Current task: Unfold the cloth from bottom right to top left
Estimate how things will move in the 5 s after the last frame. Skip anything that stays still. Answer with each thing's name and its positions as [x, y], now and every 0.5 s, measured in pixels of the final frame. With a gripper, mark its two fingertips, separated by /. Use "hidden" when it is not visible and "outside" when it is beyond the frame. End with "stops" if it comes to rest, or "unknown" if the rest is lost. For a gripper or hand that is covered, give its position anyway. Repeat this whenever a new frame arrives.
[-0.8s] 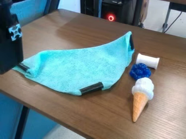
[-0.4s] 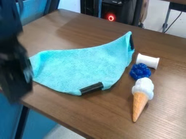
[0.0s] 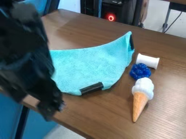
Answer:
turquoise cloth with black tape: [82, 67] [82, 67] [82, 67] [82, 67] [82, 68] [82, 68] [81, 68] [80, 65] [79, 61] [77, 58] [75, 56]
black robot gripper: [18, 102]/[48, 120] [42, 96]/[69, 112] [65, 89]/[90, 104] [79, 89]/[96, 99] [86, 93]/[92, 96] [82, 81]/[88, 84] [78, 69]/[83, 71] [72, 55]/[76, 57] [64, 40]/[68, 41] [58, 27]/[62, 28] [58, 23]/[62, 24]

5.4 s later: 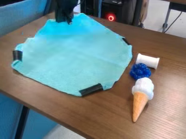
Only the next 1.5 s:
black robot gripper: [58, 22]/[61, 23] [60, 23]/[64, 25] [61, 21]/[67, 28] [62, 20]/[70, 32]

